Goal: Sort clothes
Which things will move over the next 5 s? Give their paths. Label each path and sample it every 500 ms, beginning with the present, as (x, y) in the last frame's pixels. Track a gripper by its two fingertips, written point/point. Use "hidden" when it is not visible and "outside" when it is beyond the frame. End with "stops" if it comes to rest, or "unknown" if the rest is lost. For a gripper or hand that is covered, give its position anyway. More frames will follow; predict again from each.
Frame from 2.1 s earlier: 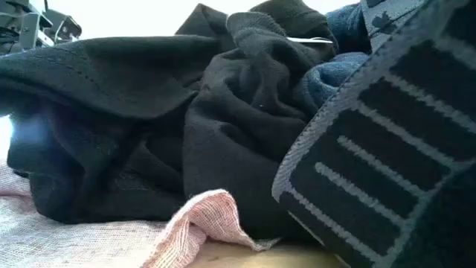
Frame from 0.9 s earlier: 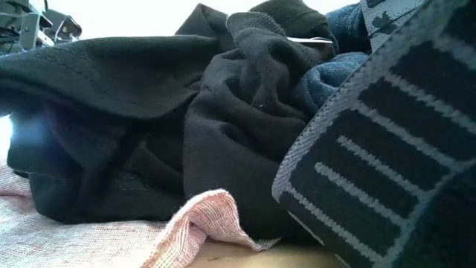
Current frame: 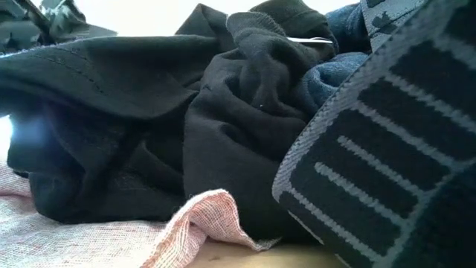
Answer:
black garment: (167, 123) (167, 123) (167, 123) (168, 125) (178, 116) (291, 48) (197, 42) (146, 64) (153, 72) (159, 83) (208, 43)
navy pants with white tag: (376, 89) (376, 89) (376, 89) (376, 91) (380, 90) (408, 94) (398, 110) stops
black underwear with patterned waistband: (398, 153) (398, 153) (398, 153) (398, 153) (402, 156) (427, 217) (416, 229) stops
pink woven cloth: (119, 217) (119, 217) (119, 217) (119, 217) (120, 217) (126, 210) stops
left gripper: (118, 33)/(93, 41) outside outside (196, 58)/(226, 49) (205, 11)/(214, 9) outside outside outside outside (190, 11)/(199, 11) outside

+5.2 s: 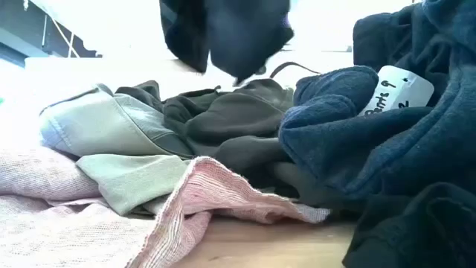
black garment: (225, 30) (158, 27) hidden hidden hidden hidden hidden hidden hidden hidden hidden
navy pants with white tag: (396, 110) (396, 110) (396, 110) (396, 110) (396, 110) (396, 110) (396, 110) (396, 110) (385, 124) (386, 97) (317, 25)
black underwear with patterned waistband: (416, 229) (416, 229) (416, 229) (416, 229) (416, 229) (416, 229) (416, 229) (416, 229) (415, 227) (437, 188) hidden
left gripper: outside outside outside (168, 37)/(173, 33) (178, 12)/(182, 3) outside outside outside (387, 63)/(402, 58) outside outside

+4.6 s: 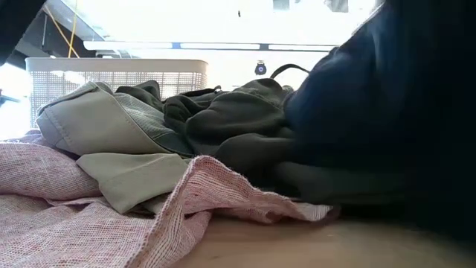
navy pants with white tag: (387, 89) (299, 9) (229, 34) (159, 58) hidden hidden hidden hidden hidden hidden hidden
left gripper: outside outside outside (149, 28)/(155, 28) (146, 52)/(154, 52) (143, 82)/(153, 82) (140, 99)/(151, 99) (138, 96)/(148, 95) (135, 93)/(145, 92) (135, 69)/(143, 66) (134, 33)/(139, 25)

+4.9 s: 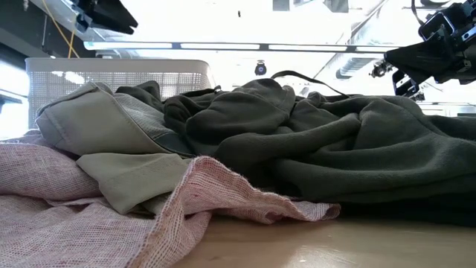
dark green sweatshirt: (320, 145) (320, 145) (320, 145) (320, 145) (320, 145) (320, 145) (320, 145) (319, 147) (318, 150) (319, 140) (318, 121)
left gripper: (133, 33)/(138, 25) (139, 32)/(144, 25) (141, 30)/(144, 21) (142, 27)/(145, 18) (144, 23)/(146, 14) (146, 16)/(148, 8) (140, 6)/(143, 2) (136, 2)/(138, 0) stops
right gripper: (385, 54)/(385, 60) (385, 54)/(385, 60) (381, 48)/(382, 53) (377, 42)/(378, 47) (375, 38)/(376, 43) outside outside outside (286, 155)/(316, 155) (297, 113)/(309, 113) (303, 56)/(312, 56)

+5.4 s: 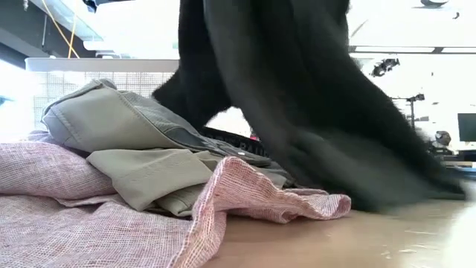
dark green sweatshirt: (294, 97) (234, 45) (283, 33) (312, 26) (223, 52) (212, 41) (239, 61) (266, 81) (248, 77) (178, 51) (175, 77)

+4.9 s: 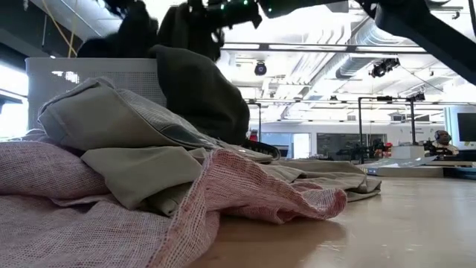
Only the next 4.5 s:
dark green sweatshirt: (175, 74) (178, 86) (178, 88) (178, 88) (177, 86) (172, 81) (166, 74) (160, 67) hidden (167, 71)
left gripper: (135, 19)/(142, 16) (120, 61)/(135, 56) (110, 45)/(121, 39) (100, 18)/(105, 10) (101, 10)/(103, 6) (103, 7)/(104, 4) outside outside outside (173, 42)/(176, 36)
right gripper: (162, 30)/(165, 34) (167, 57)/(176, 64) (202, 40)/(210, 49) (231, 59)/(239, 68) (221, 99)/(230, 105) (194, 86)/(198, 91) (172, 58)/(176, 63) (154, 36)/(156, 42) (164, 64)/(170, 70) (165, 32)/(175, 39)

